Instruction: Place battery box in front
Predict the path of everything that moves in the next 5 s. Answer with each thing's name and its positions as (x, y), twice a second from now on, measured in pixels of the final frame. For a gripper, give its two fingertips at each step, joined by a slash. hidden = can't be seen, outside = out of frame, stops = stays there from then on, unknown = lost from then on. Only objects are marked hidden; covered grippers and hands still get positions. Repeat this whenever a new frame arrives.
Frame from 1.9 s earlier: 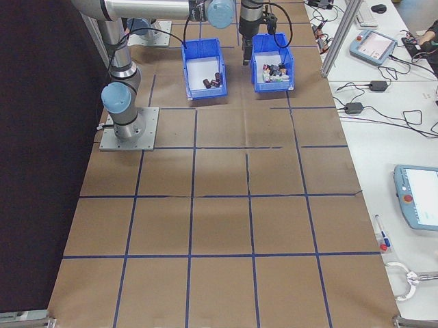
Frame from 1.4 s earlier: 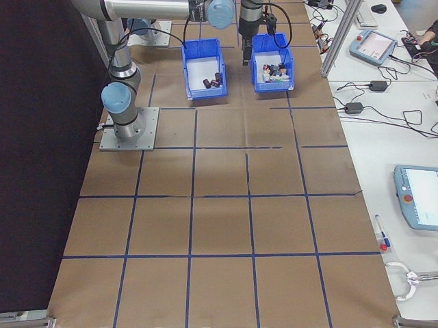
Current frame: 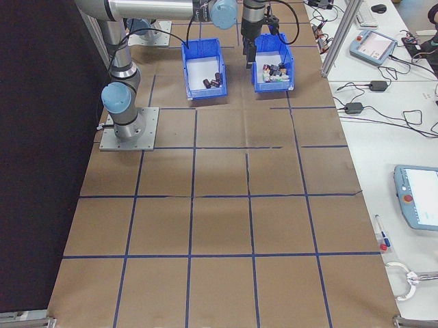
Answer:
blue bin with dark batteries: (205, 70) (205, 70) (205, 70) (205, 70) (205, 70) (205, 70) (206, 69) (207, 69) (208, 62) (208, 53) (218, 45)
blue bin with colourful buttons: (271, 64) (271, 64) (271, 64) (271, 64) (271, 64) (271, 64) (271, 64) (271, 64) (273, 62) (276, 61) (281, 70)
right gripper: (247, 59)/(248, 68) (253, 48)/(262, 56) (259, 37)/(276, 44) (254, 36)/(272, 40) (247, 38)/(266, 39) (245, 42)/(263, 42) (245, 47)/(263, 47) (246, 52)/(262, 53) (250, 51)/(262, 52) (257, 47)/(263, 47) (260, 56)/(265, 56)
left gripper: outside outside outside outside (172, 45)/(191, 45) (175, 49)/(191, 49) (179, 54)/(191, 54) (184, 59)/(191, 59) (186, 53)/(191, 53) (186, 41)/(191, 41) (196, 31)/(201, 31)

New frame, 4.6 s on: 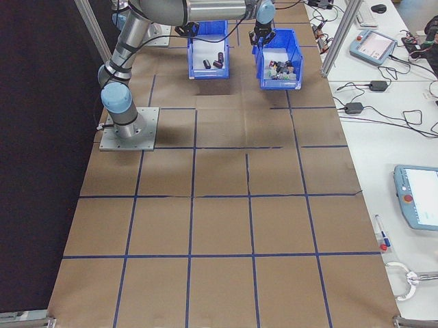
blue bin with dark batteries: (208, 51) (221, 43) (233, 36) (246, 29) (264, 44) (274, 56) (275, 62) (271, 64) (267, 67) stops
blue bin with colourful buttons: (277, 60) (282, 73) (287, 85) (291, 98) (263, 109) (248, 113) (239, 112) (231, 112) (222, 111) (217, 105) (213, 97)
right gripper: (258, 46)/(263, 46) (261, 59)/(265, 59) (263, 72)/(268, 72) (265, 85)/(270, 85) (236, 96)/(241, 96) (221, 101)/(225, 101) (212, 101)/(217, 101) (204, 100)/(209, 100) (196, 99)/(201, 99) (192, 92)/(197, 92) (188, 84)/(193, 84)
left gripper: (186, 39)/(191, 39) (199, 29)/(203, 29) (211, 19)/(216, 19) (223, 10)/(228, 10) (244, 30)/(248, 30) (253, 45)/(258, 45) (253, 51)/(259, 51) (249, 53)/(257, 52) (246, 54)/(256, 54) (241, 41)/(256, 41) (238, 28)/(257, 29)

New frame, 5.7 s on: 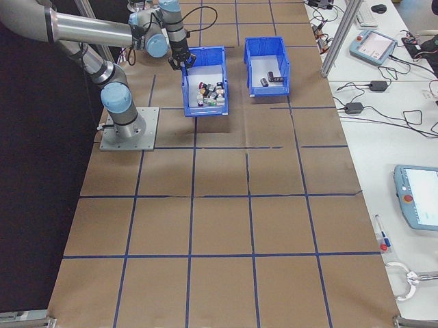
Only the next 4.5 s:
blue bin with colourful buttons: (205, 82) (206, 78) (206, 75) stops
right gripper: (181, 70)/(186, 70) (182, 66)/(187, 66) (183, 63)/(188, 63) (184, 61)/(191, 61) (185, 61)/(199, 61) (190, 56)/(209, 58) (219, 57)/(234, 61) (247, 59)/(255, 65) (247, 59)/(252, 66) (248, 59)/(250, 67)

